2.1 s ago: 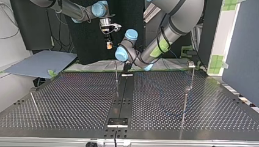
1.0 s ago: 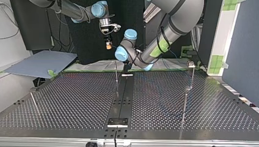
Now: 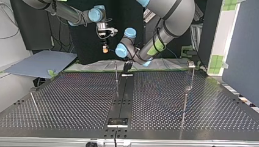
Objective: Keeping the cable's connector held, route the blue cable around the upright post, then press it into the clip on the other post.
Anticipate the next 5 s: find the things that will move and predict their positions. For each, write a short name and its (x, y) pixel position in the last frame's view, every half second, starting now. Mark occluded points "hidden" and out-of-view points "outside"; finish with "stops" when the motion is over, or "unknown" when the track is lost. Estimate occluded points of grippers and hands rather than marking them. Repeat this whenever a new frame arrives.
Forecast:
blue cable: (158, 83) (158, 82) (158, 81) (158, 80) stops
robot's left gripper: (124, 61) (124, 64) (125, 65) (126, 64) (124, 65) (122, 64) (122, 65) (121, 65) (122, 68) (122, 71) (124, 73)
robot's right gripper: (106, 50) (103, 54) (100, 55) (97, 57) (95, 59) (94, 58) (94, 60) (94, 61) (95, 62) (94, 64) (94, 65)

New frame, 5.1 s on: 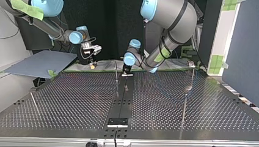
robot's left gripper: (124, 73) (124, 73) (124, 73) (125, 69) (122, 67) (119, 64) (120, 63) (117, 63) (117, 62) stops

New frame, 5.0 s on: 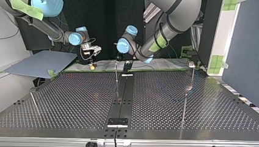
robot's left gripper: (116, 61) (117, 59) (121, 53) (125, 47) (128, 40) (126, 43) (132, 41) (136, 36) stops

